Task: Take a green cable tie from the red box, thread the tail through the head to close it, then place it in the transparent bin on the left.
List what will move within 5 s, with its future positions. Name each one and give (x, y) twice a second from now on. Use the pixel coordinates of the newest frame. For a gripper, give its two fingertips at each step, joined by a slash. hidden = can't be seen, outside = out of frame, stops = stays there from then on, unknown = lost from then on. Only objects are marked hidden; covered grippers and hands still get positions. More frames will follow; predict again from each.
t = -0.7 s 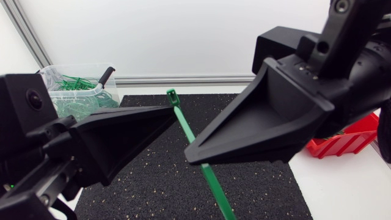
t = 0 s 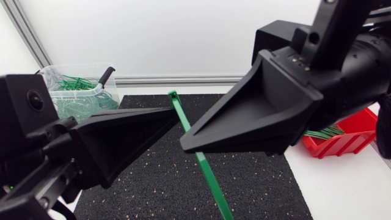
green cable tie: (204, 166) (204, 166) (203, 166) (203, 166) (202, 166) (203, 167) (204, 164) (198, 157) (194, 156) (195, 161) (199, 164)
robot's left gripper: (183, 115)/(183, 115) (183, 114)/(183, 114) (184, 115)/(184, 115) (184, 115)/(184, 115) (184, 115)/(184, 116) (186, 120)/(186, 120) (187, 124)/(187, 124) (184, 123)/(184, 123) (182, 124)/(182, 125) (185, 133)/(185, 134) (192, 141)/(193, 142)
robot's right gripper: (177, 148)/(177, 148) (175, 142)/(175, 142) (175, 148)/(175, 148) (174, 148)/(174, 148) (174, 146)/(174, 146) (173, 127)/(173, 127) (164, 112)/(164, 112) (171, 92)/(177, 109) (187, 74)/(192, 92) (169, 106)/(177, 120) (172, 114)/(174, 117)

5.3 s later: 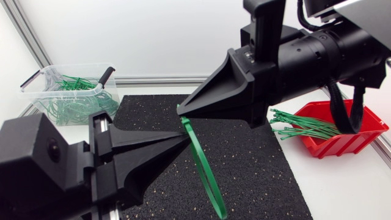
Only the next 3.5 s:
green cable tie: (203, 166) (194, 154) (147, 81) (83, 42) (73, 73) (75, 82) stops
robot's left gripper: (195, 144)/(195, 144) (196, 149)/(196, 150) (145, 75)/(146, 75) (55, 21)/(55, 21) (53, 64)/(75, 59) (39, 77)/(72, 72) (36, 96)/(72, 91) (35, 111)/(72, 109)
robot's right gripper: (175, 111)/(175, 111) (178, 104)/(180, 106) (186, 88)/(205, 106) (195, 90)/(217, 102) (206, 98)/(227, 106) (255, 94)/(281, 93) (290, 110)/(323, 104) (300, 123)/(335, 118)

